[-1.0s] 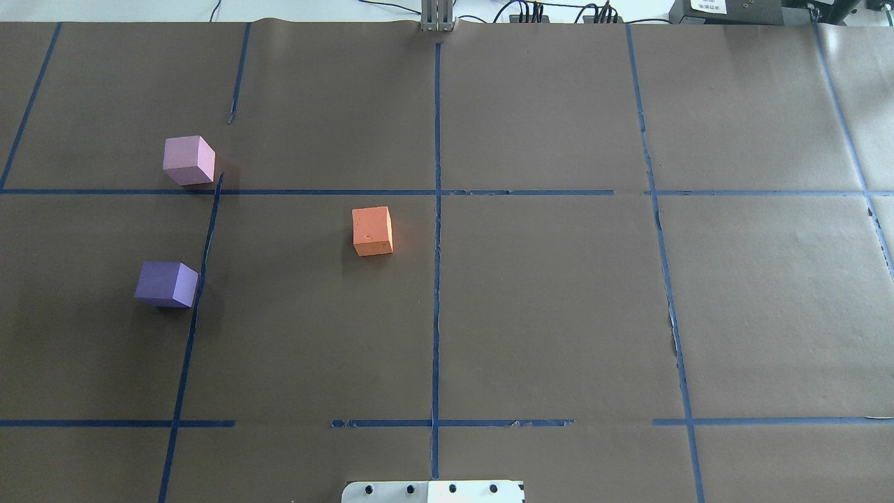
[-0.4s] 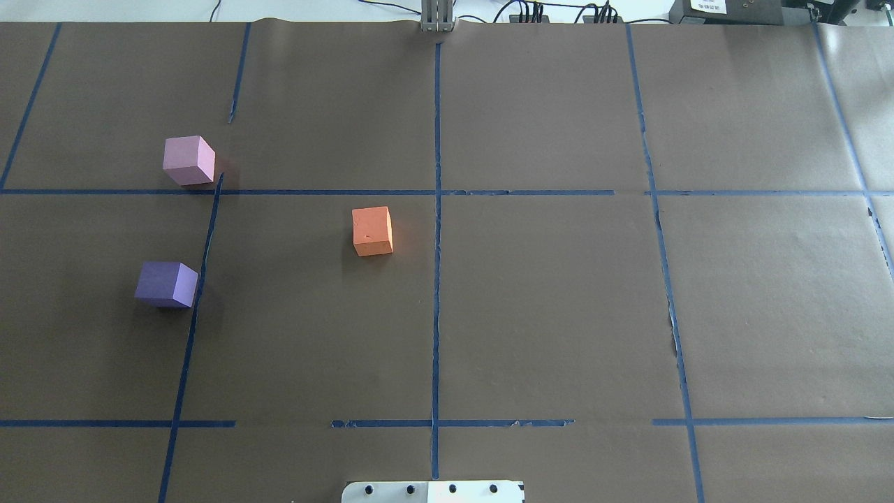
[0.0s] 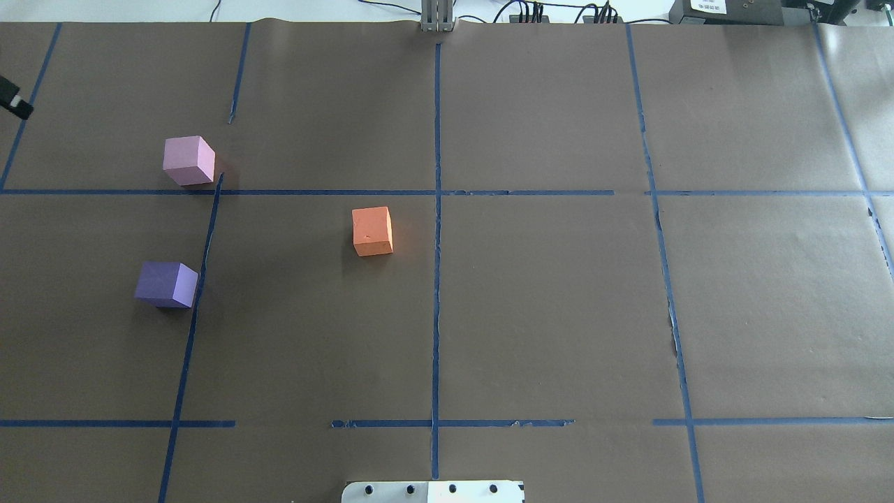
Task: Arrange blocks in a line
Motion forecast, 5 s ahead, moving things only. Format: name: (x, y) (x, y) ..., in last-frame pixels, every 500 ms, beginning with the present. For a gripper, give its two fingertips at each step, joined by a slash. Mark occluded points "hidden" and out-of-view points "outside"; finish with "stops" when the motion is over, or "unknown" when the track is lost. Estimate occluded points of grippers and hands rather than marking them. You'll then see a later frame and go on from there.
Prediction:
orange block: (373, 231) (373, 231) (373, 231) (373, 231) (373, 231) (360, 227) (321, 217) (196, 204) (181, 211) (185, 216) (186, 218)
black robot gripper: (29, 115)/(0, 103) (214, 139)/(159, 135) (342, 179)/(285, 184) (390, 205)/(334, 212) (396, 222)/(343, 230) (383, 227)/(333, 234) (341, 216)/(298, 219) (214, 207)/(174, 202) (198, 215)/(159, 209) (176, 189)/(128, 183) (156, 166)/(102, 161)

